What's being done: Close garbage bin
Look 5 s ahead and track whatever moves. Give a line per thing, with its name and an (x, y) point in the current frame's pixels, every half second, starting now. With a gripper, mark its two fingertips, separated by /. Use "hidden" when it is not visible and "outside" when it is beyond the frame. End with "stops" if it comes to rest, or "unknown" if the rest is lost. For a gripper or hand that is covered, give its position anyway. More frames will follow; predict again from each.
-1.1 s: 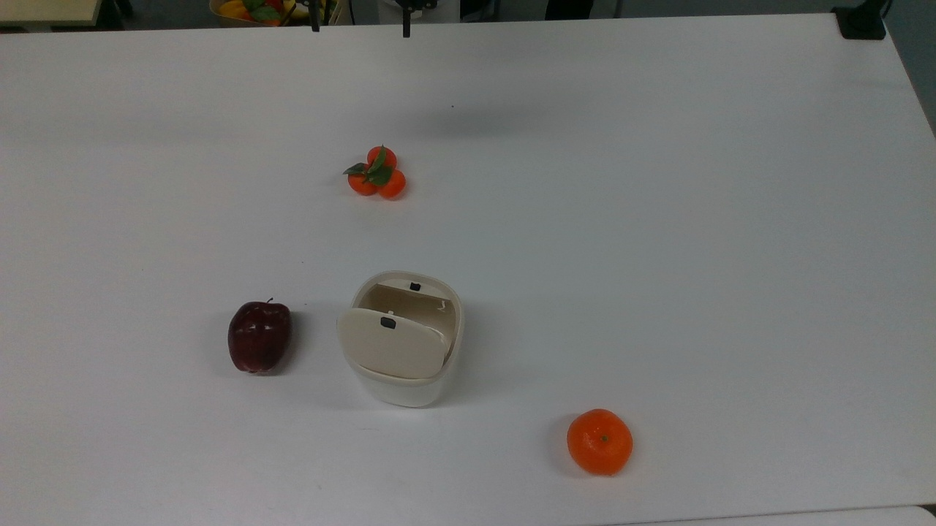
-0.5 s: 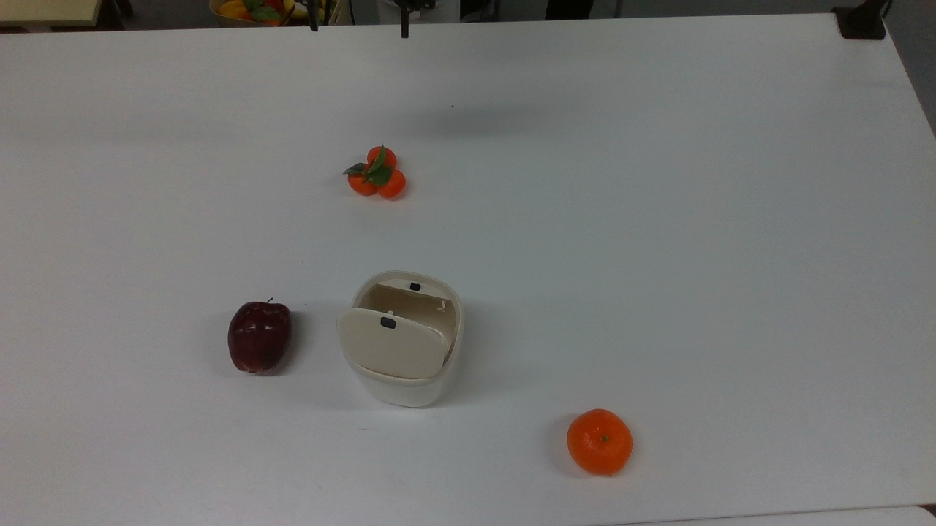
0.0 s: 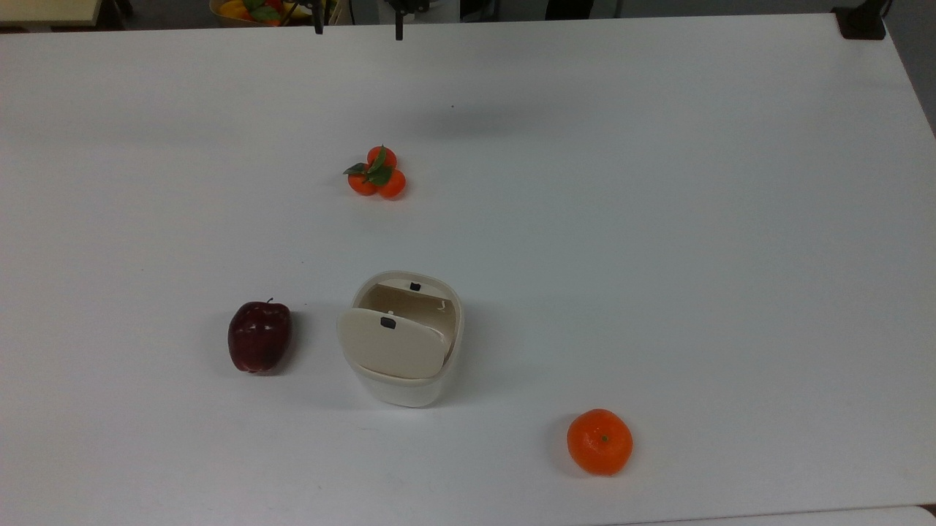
cream garbage bin lid: (393, 343) (393, 343) (393, 343) (393, 343) (393, 343) (392, 343) (392, 342) (396, 334) (402, 326) stops
gripper: (327, 33)/(396, 38) (362, 41)/(365, 41) (363, 82)/(364, 82) (363, 196)/(364, 196) (367, 284)/(368, 284) (363, 329)/(364, 329) (363, 338)/(364, 338) (373, 317)/(374, 317) (408, 294)/(409, 294) (409, 298)/(410, 299) (407, 290)/(407, 291)

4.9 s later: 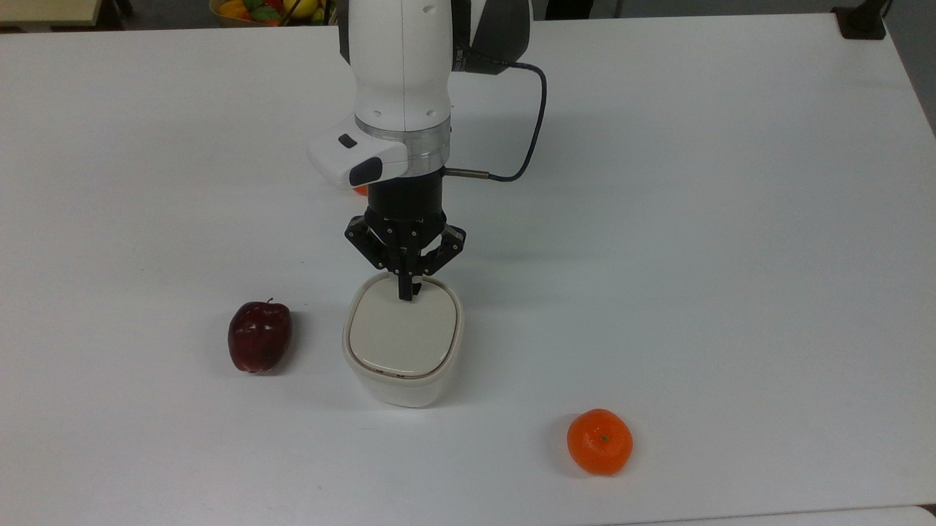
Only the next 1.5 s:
gripper: (408, 297)/(409, 297) (395, 189)/(395, 189) (378, 65)/(379, 65) (364, 52)/(382, 53)

